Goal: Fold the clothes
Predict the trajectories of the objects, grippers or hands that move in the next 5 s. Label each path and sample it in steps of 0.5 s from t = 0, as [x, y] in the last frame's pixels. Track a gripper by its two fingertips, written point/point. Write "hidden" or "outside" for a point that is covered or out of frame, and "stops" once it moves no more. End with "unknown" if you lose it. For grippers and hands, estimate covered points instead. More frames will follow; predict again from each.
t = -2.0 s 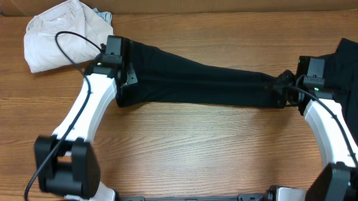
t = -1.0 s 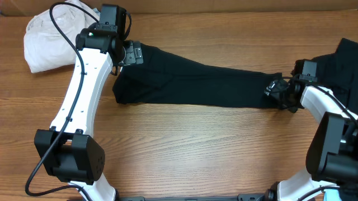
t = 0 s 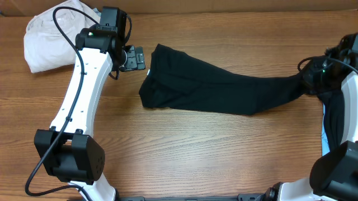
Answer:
black garment: [209, 85] [208, 86] [208, 86] [208, 86] [208, 86] [206, 85] [202, 84] [193, 85] [193, 85] [193, 85] [188, 85]
robot's left gripper: [109, 67]/[138, 64] [109, 67]/[138, 64] [110, 65]/[139, 62] [111, 63]/[140, 60] [111, 63]/[140, 60] [112, 63]/[140, 59] [112, 61]/[140, 58] [112, 61]/[140, 58] [128, 59]/[154, 62] [142, 72]/[162, 78] [147, 79]/[162, 84]
robot's right gripper: [300, 79]/[301, 80] [244, 73]/[246, 73] [252, 67]/[271, 75] [260, 71]/[283, 79] [265, 77]/[273, 80] [278, 76]/[278, 76] [251, 70]/[252, 71] [206, 89]/[224, 91] [219, 78]/[246, 83] [238, 78]/[265, 87] [239, 79]/[266, 87]

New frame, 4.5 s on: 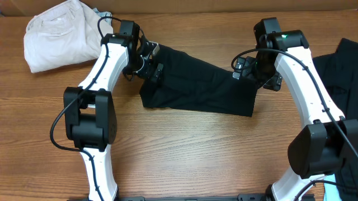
black garment: [193, 85] [188, 85] [184, 84] [173, 82] [169, 82] [169, 82] [169, 82] [166, 81] [161, 80] [157, 80] [162, 82]
robot's left gripper: [142, 72]/[162, 78] [147, 79]/[162, 84] [151, 85]/[152, 85] [135, 61]/[135, 61] [141, 62]/[141, 62] [124, 67]/[146, 72] [122, 65]/[144, 71] [126, 67]/[143, 70] [135, 81]/[135, 81] [127, 59]/[127, 59] [150, 62]/[150, 62]
robot's right gripper: [238, 78]/[265, 87] [239, 79]/[266, 87] [239, 74]/[263, 82] [231, 74]/[235, 76] [223, 88]/[224, 88] [216, 85]/[229, 92] [216, 88]/[230, 95] [217, 90]/[230, 97] [217, 92]/[229, 98] [221, 92]/[221, 92] [201, 82]/[201, 82]

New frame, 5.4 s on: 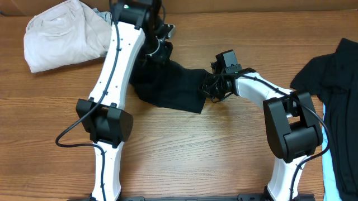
black garment: [166, 83] [179, 86] [193, 87] [191, 88] [189, 88] [193, 86] [197, 84] [199, 84] [200, 86] [201, 89] [203, 92]
robot's left gripper: [166, 65]/[166, 65] [198, 80]/[198, 80] [207, 73]/[213, 75] [200, 39]/[226, 47] [128, 16]/[157, 13] [127, 29]/[156, 26] [127, 29]/[156, 26] [127, 29]/[156, 27] [127, 30]/[156, 28] [129, 34]/[157, 33] [153, 48]/[179, 52]
robot's right gripper: [199, 91]/[199, 91] [206, 91]/[207, 91] [266, 53]/[268, 55] [255, 59]/[263, 66] [190, 84]/[210, 82] [192, 84]/[201, 81] [214, 58]/[215, 58] [220, 68]/[243, 73] [206, 106]/[209, 106] [232, 113]/[232, 113] [234, 90]/[258, 102]

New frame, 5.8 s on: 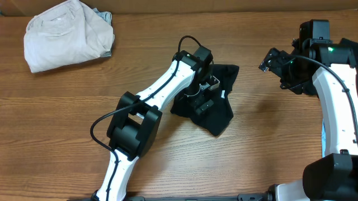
black garment: [205, 98] [159, 81] [154, 80] [150, 79] [145, 79] [133, 67] [95, 50] [45, 33] [35, 31] [34, 32] [25, 31]
robot's left gripper: [187, 96]/[203, 112] [136, 79]/[157, 90] [164, 65]/[188, 74] [154, 77]/[177, 80] [161, 81]/[161, 81] [142, 47]/[142, 47] [88, 30]/[88, 30] [23, 11]/[23, 11] [25, 9]/[25, 9] [16, 19]/[16, 19] [14, 14]/[14, 14]

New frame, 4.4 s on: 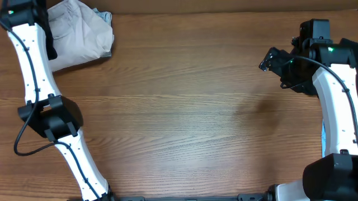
black garment: [36, 32] [26, 31] [55, 27] [75, 29] stops
robot's left gripper: [23, 20]/[23, 20] [9, 16]/[9, 16] [37, 13]/[51, 12] [98, 30]/[117, 23] [56, 15]/[82, 7] [71, 43]/[71, 43] [61, 50]/[70, 47] [38, 13]/[70, 4] [45, 12]/[77, 4] stops
robot's right gripper: [261, 67]/[284, 82] [261, 67]/[284, 82] [262, 68]/[286, 83] [263, 68]/[286, 83] [263, 67]/[286, 81] [261, 67]/[285, 82] [261, 67]/[286, 81] [275, 55]/[305, 67] [292, 81]/[328, 93] [293, 60]/[328, 71] [277, 87]/[309, 91]

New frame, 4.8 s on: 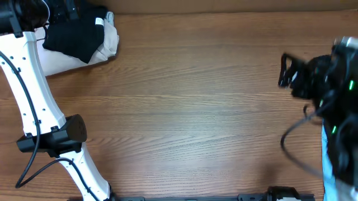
robot's left gripper: [45, 12]/[77, 4] [45, 12]/[77, 4] [45, 12]/[77, 4] [45, 12]/[77, 4] [45, 12]/[77, 4] [66, 26]/[102, 23] [101, 71]/[133, 76] [105, 109]/[135, 114] [102, 117]/[132, 120] stops
robot's right gripper: [284, 56]/[318, 64] [258, 111]/[286, 111] stops

